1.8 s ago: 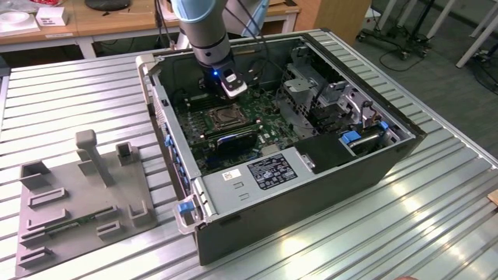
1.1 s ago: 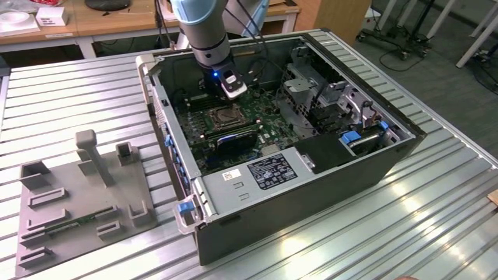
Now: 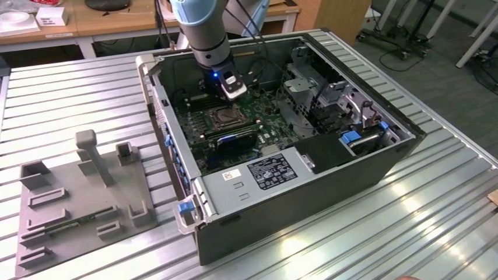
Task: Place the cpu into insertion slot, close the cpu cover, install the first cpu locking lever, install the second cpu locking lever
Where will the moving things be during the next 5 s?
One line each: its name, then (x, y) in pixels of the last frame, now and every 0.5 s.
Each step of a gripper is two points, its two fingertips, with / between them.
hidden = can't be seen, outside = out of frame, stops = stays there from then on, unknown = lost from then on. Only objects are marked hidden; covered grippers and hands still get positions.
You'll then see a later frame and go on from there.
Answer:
gripper: (232, 104)/(232, 104) (232, 102)/(232, 102) (232, 100)/(232, 100) (232, 100)/(232, 100) (232, 100)/(232, 100) (230, 102)/(230, 102) (223, 106)/(223, 106) (221, 106)/(221, 106) stops

